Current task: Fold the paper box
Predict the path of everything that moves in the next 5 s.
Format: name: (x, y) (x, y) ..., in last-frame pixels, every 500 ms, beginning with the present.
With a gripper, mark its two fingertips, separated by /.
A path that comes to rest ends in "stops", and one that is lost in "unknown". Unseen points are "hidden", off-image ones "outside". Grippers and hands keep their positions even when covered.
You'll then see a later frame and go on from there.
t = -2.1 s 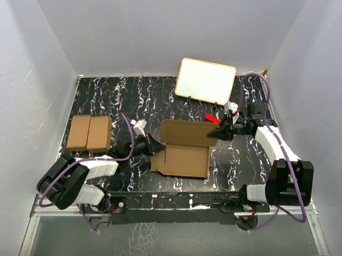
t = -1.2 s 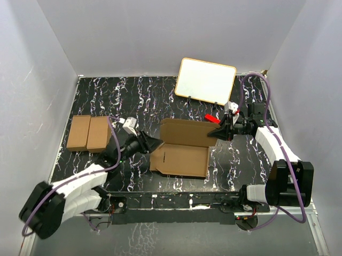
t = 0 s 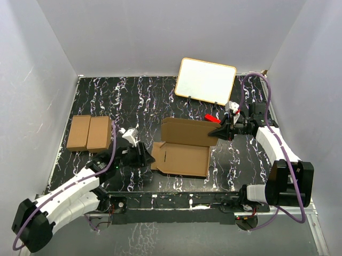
brown cardboard box: (185, 147) (185, 147) (186, 147) (187, 147) (189, 147) (190, 147) stops
robot's left gripper: (147, 160)/(155, 159) (150, 155)/(155, 155) (154, 154)/(155, 154) (158, 154)/(158, 154) (163, 153)/(163, 153) (166, 154)/(168, 154) (164, 152)/(170, 151) (154, 146)/(158, 143) (151, 156)/(153, 155) (162, 158)/(163, 158) (165, 159)/(168, 159)

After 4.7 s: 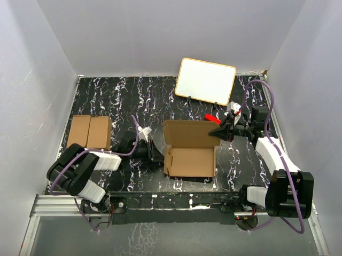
robot's left gripper: (165, 159)/(166, 159) (165, 159)/(169, 159) (167, 159)/(171, 158) (169, 159)/(173, 158) (168, 159)/(173, 159) (170, 158)/(175, 158) (170, 156)/(173, 156) (169, 154)/(170, 154) (169, 155)/(172, 155) (166, 155)/(174, 157) (164, 157)/(172, 158)

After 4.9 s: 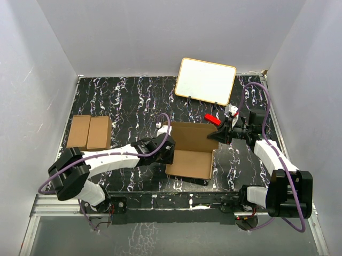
brown cardboard box: (191, 150) (190, 150) (190, 150) (190, 150) (189, 151) (189, 150) (181, 141) (172, 133) (169, 133) stops
robot's left gripper: (163, 156)/(172, 158) (167, 160)/(169, 161) (163, 157)/(172, 159) (148, 136)/(161, 139) (160, 136)/(166, 140) (167, 134)/(167, 135) (157, 127)/(158, 128) (148, 128)/(148, 128) (138, 122)/(151, 126) (124, 118)/(143, 123) (116, 130)/(135, 135)
robot's right gripper: (207, 135)/(207, 135) (207, 135)/(207, 135) (207, 135)/(207, 135) (207, 136)/(207, 135) (206, 136)/(206, 136) (206, 136)/(206, 136) (211, 135)/(213, 126) (217, 124)/(224, 116) (212, 124)/(220, 117) (211, 123)/(216, 118) (212, 122)/(215, 119)

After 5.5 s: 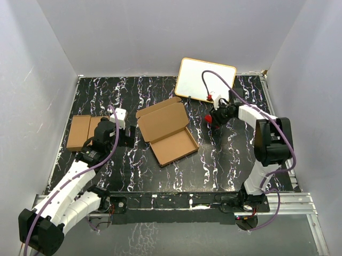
red block: (212, 121) (205, 119) (192, 131) (181, 142) (180, 143) (179, 143) (180, 145) stops
robot's left gripper: (115, 130)/(134, 134) (114, 129)/(133, 134) (114, 129)/(133, 134) (114, 130)/(133, 134) (114, 130)/(133, 134) (114, 130)/(133, 134) (114, 130)/(133, 134) (115, 129)/(135, 133) (129, 127)/(144, 125) (133, 129)/(142, 125) (140, 122)/(142, 121)
robot's right gripper: (212, 124)/(215, 121) (205, 123)/(208, 119) (193, 133)/(194, 129) (182, 144)/(183, 140) (181, 147)/(182, 143) (180, 146)/(181, 142) (179, 149)/(182, 138) (178, 148)/(183, 135) (189, 124)/(194, 114) (193, 127)/(197, 120) (194, 127)/(197, 120)

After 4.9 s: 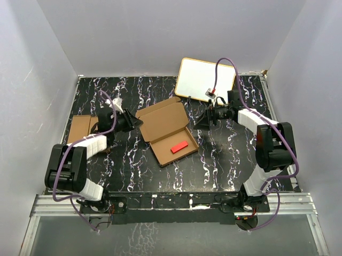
brown cardboard box: (168, 132) (168, 133) (175, 139) (179, 145) (180, 146) (180, 146) (179, 145) (178, 137) (177, 129) (177, 123) (179, 119)
red block: (179, 147) (179, 149) (182, 156) (184, 163) (184, 165) (184, 165) (184, 163) (184, 154) (183, 144) (183, 137) (184, 132)
robot's left gripper: (139, 122)/(142, 121) (143, 121)/(143, 121) (153, 122)/(153, 123) (157, 126)/(158, 126) (159, 127)/(159, 127) (157, 126)/(159, 128) (156, 127)/(157, 128) (154, 120)/(154, 120) (150, 110)/(151, 111) (156, 110)/(156, 110) (158, 108)/(159, 108)
robot's right gripper: (193, 127)/(197, 120) (195, 128)/(198, 121) (206, 126)/(210, 115) (205, 127)/(208, 121) (202, 127)/(203, 126) (203, 128)/(203, 127) (203, 128)/(203, 128) (198, 122)/(198, 121) (191, 106)/(191, 106) (195, 106)/(196, 106) (197, 106)/(198, 105)

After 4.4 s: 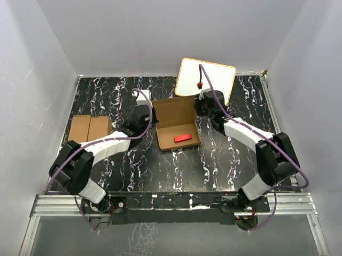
brown cardboard box: (176, 123) (179, 120) (181, 117) (180, 119) (178, 121) (178, 124) (178, 127) stops
red block: (183, 138) (184, 133) (185, 129) (183, 130) (181, 132) (181, 132) (181, 133) (181, 134) (181, 133) (182, 132) (182, 130)
robot's left gripper: (155, 110)/(156, 110) (158, 109)/(159, 109) (158, 106)/(158, 106) (158, 107)/(159, 107) (158, 110)/(159, 110) (158, 114)/(159, 114) (158, 117)/(159, 117) (158, 119)/(159, 119) stops
robot's right gripper: (194, 106)/(195, 106) (198, 107)/(198, 107) (196, 99)/(196, 99) (196, 105)/(197, 105) (196, 107)/(197, 107) (196, 112)/(197, 112) (197, 115)/(198, 115) stops

